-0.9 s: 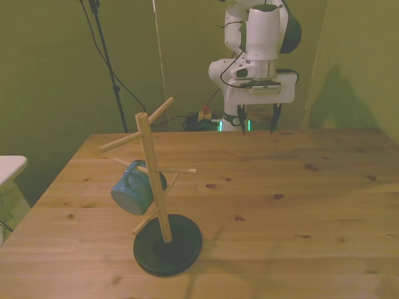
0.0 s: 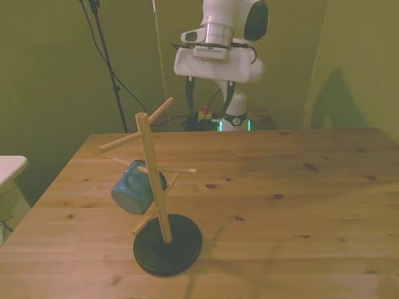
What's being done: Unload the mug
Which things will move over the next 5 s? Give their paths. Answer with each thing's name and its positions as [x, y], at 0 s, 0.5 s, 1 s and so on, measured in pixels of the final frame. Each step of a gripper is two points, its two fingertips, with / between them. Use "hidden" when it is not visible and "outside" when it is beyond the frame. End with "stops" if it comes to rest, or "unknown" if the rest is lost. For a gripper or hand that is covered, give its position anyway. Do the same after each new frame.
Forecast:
blue mug: [138, 188] [138, 188] [138, 188] [138, 188] [138, 189] [133, 191] [130, 190] [130, 186] [130, 179] [132, 170] [134, 161]
gripper: [194, 113]/[222, 116] [164, 121]/[192, 128] [139, 132]/[167, 142] [117, 150]/[145, 162] [107, 162]/[134, 175] [95, 173]/[121, 187] [100, 183]/[124, 196] [107, 185]/[121, 193] [115, 185]/[117, 186] [120, 177]/[120, 177] [119, 161]/[119, 161]

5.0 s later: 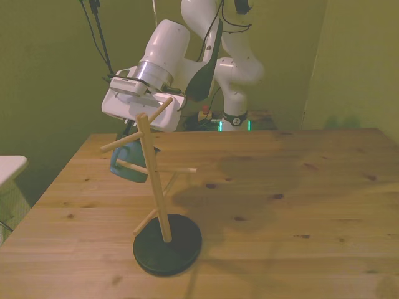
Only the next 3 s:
blue mug: [134, 161] [161, 149] [196, 140] [231, 154] [235, 171] [233, 183] [234, 183]
gripper: [119, 161]/[119, 161] [96, 145]/[96, 145] [187, 129]/[187, 129] [217, 159]/[217, 159] [221, 176]/[221, 176] [218, 185]/[218, 185] [219, 185]/[219, 185]

